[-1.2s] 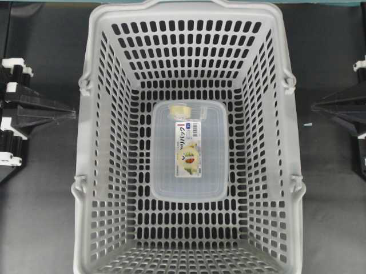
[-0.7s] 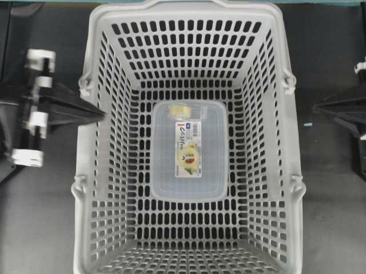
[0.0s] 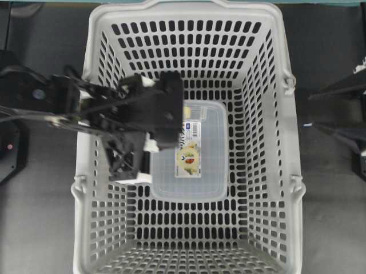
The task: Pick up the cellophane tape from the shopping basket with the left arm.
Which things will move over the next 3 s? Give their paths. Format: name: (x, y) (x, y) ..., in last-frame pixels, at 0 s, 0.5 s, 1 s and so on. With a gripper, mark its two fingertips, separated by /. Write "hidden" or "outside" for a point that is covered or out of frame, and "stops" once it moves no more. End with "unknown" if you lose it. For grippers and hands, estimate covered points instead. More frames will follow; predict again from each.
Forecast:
yellowish cellophane tape roll: (188, 157) (188, 157) (188, 157) (188, 157) (189, 155) (189, 141) (193, 134)
robot's left gripper: (170, 141)/(170, 145) (186, 130)/(182, 174) (189, 139)/(184, 179) (192, 139)/(187, 178) (191, 148)/(188, 171) (188, 126)/(185, 155) (196, 122)/(193, 152)
robot's right gripper: (325, 133)/(321, 94) (334, 139)/(328, 90) stops

